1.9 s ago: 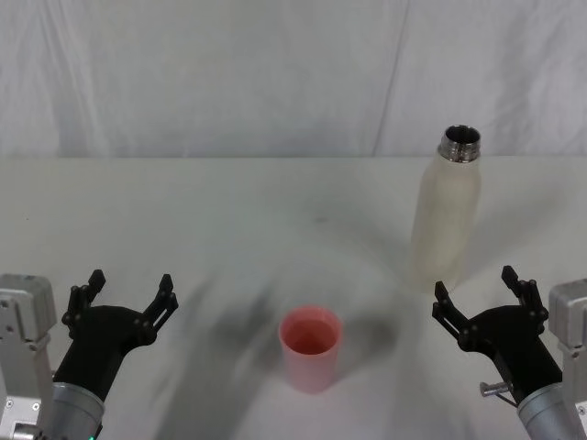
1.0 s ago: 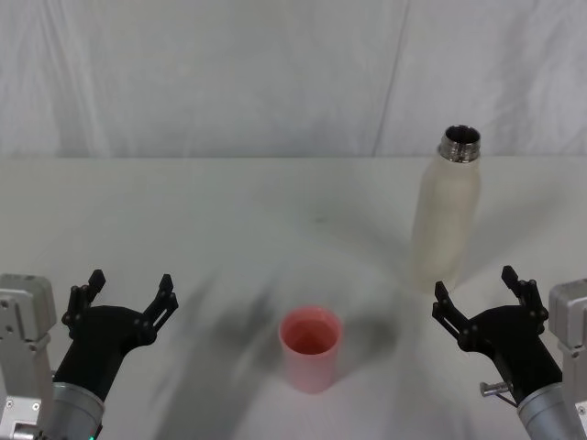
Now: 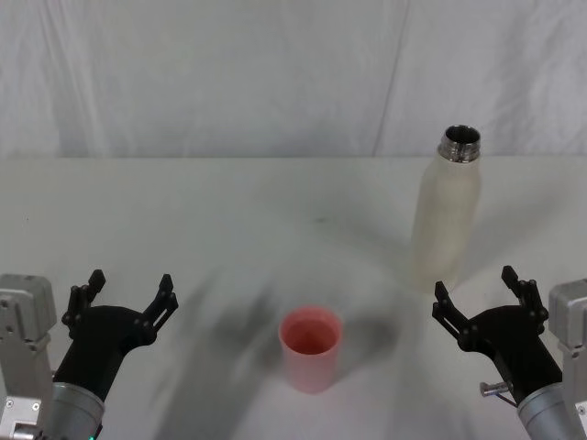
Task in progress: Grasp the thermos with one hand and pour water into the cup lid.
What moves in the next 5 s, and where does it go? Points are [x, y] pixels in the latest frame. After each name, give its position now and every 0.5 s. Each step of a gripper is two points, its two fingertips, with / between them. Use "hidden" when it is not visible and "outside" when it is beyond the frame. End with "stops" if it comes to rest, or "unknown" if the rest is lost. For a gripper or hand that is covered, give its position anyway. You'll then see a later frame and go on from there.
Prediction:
robot's right gripper: [440, 280]/[503, 267] [440, 280]/[503, 267] [440, 280]/[503, 267] [440, 280]/[503, 267] [444, 279]/[504, 268] [446, 262]/[503, 252] [439, 254]/[494, 243] [433, 252]/[487, 241] [429, 244]/[481, 234] [423, 232]/[475, 223] [417, 229]/[468, 220]

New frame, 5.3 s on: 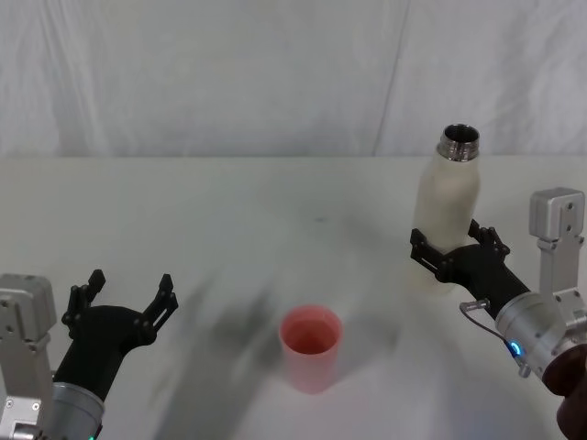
cream thermos bottle: [444, 214] [440, 213] [440, 213] [441, 213] [441, 213] [442, 210] [447, 200] [459, 184] [467, 180] [473, 185] [469, 196]
robot's right gripper: [414, 228]/[464, 219] [408, 225]/[458, 216] [405, 224]/[454, 216] [405, 224]/[454, 215] [406, 224]/[453, 216] [406, 223]/[453, 215] [413, 211]/[462, 201] [423, 193]/[474, 180] [434, 192]/[487, 176] [443, 201]/[498, 179] [438, 220]/[493, 191]

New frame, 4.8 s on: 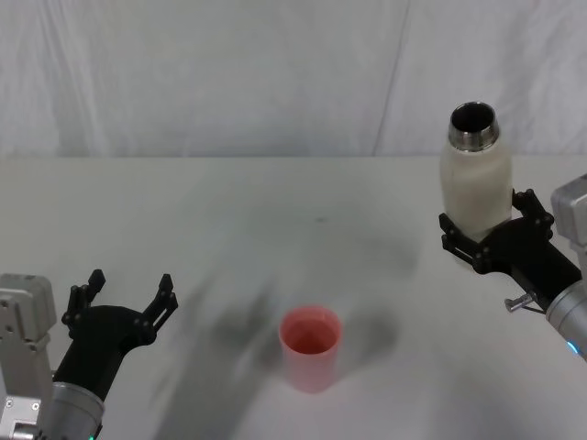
cream thermos bottle: [477, 188] [458, 208] [449, 227] [448, 231] [448, 237] [436, 250] [430, 256] [421, 260] [419, 265] [417, 263] [415, 260]
robot's right gripper: [442, 213]/[497, 185] [428, 238]/[481, 204] [425, 255]/[476, 214] [434, 257]/[482, 212] [434, 260]/[481, 215] [428, 271]/[472, 225] [426, 275]/[467, 228] [417, 277]/[456, 229] [411, 278]/[444, 228] [410, 275]/[440, 225] [409, 269]/[437, 220]

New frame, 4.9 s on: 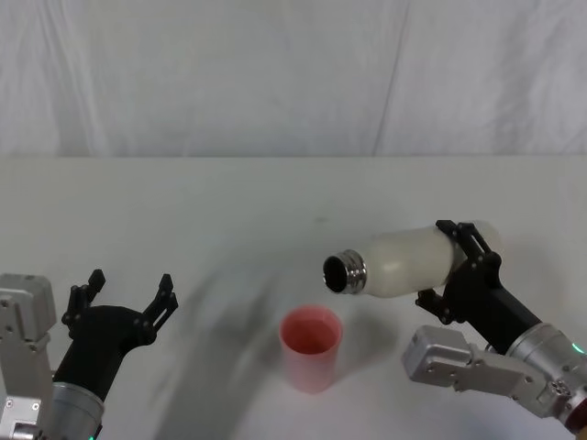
robot's right gripper: [409, 271]/[439, 221] [409, 269]/[435, 219] [410, 267]/[435, 217] [410, 269]/[432, 220] [408, 269]/[428, 221] [409, 267]/[428, 218] [407, 266]/[426, 217] [405, 267]/[423, 219] stops

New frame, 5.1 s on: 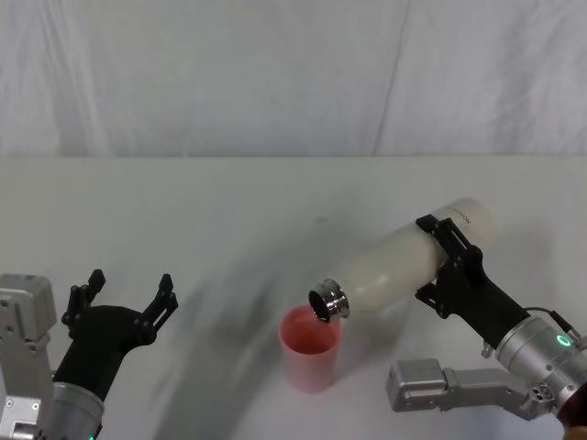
cream thermos bottle: [406, 258] [407, 257] [407, 256] [406, 255] [406, 254] [406, 255] [407, 256] [409, 244] [412, 232] [414, 220] [444, 213]
robot's right gripper: [405, 266]/[419, 218] [406, 265]/[420, 217] [406, 262]/[419, 214] [404, 262]/[417, 214] [406, 262]/[419, 215] [407, 262]/[420, 215] [407, 263]/[419, 216] [406, 265]/[419, 218] [403, 262]/[421, 212] [406, 240]/[447, 191] [425, 220]/[478, 192]

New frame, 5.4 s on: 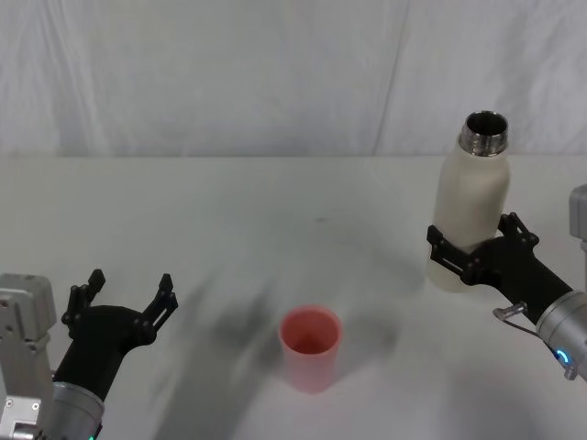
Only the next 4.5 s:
cream thermos bottle: [469, 207] [468, 206] [468, 204] [463, 206] [455, 209] [447, 213] [445, 215] [445, 216] stops
robot's right gripper: [431, 225]/[481, 207] [438, 224]/[488, 209] [434, 218]/[484, 204] [426, 221]/[475, 208] [417, 218]/[465, 207] [411, 225]/[459, 214] [410, 228]/[457, 217] stops

